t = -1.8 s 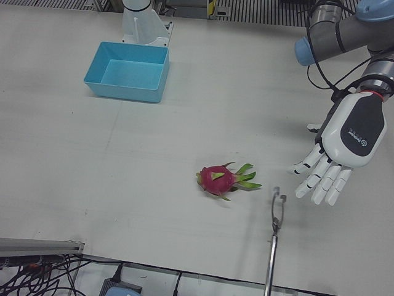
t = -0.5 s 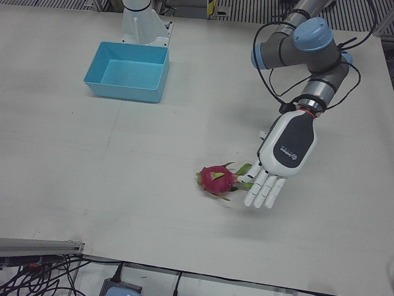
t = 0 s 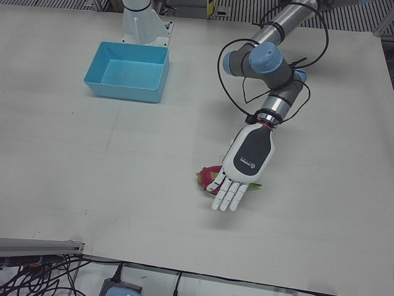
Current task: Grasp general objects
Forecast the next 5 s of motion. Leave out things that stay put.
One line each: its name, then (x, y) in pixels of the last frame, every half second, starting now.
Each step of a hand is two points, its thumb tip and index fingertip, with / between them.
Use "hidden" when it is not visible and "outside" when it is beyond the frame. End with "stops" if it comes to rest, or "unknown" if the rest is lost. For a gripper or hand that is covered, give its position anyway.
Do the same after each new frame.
pink dragon fruit with green leaves: (223, 180) (223, 180) (223, 180) (223, 180) (223, 179) (222, 177) (221, 175) (221, 174) (215, 170) (193, 155) (171, 139)
white five-fingered robot hand: (232, 142)/(207, 189) (236, 149)/(213, 196) (234, 155)/(214, 199) (231, 160)/(214, 202) (227, 163)/(212, 204) (223, 163)/(208, 198) (219, 162)/(204, 194) (218, 161)/(202, 193) (212, 157)/(195, 188) (191, 142)/(170, 170) (169, 125)/(144, 150)

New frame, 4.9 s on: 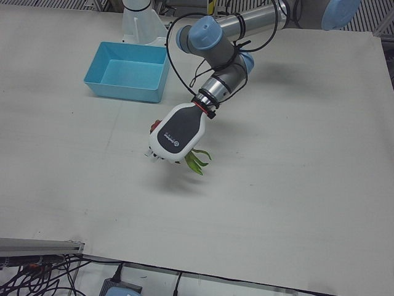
pink dragon fruit with green leaves: (174, 142) (150, 114) (126, 86) (116, 66) (126, 59) (126, 62) (126, 64) hidden hidden (126, 65) (126, 65)
white five-fingered robot hand: (172, 128)/(147, 154) (149, 101)/(123, 122) (126, 73)/(100, 91) (116, 54)/(90, 69) (126, 48)/(102, 61) (121, 46)/(95, 59) (116, 44)/(88, 56) (112, 53)/(83, 65) (107, 68)/(79, 80) (139, 120)/(106, 140) (184, 151)/(154, 185)

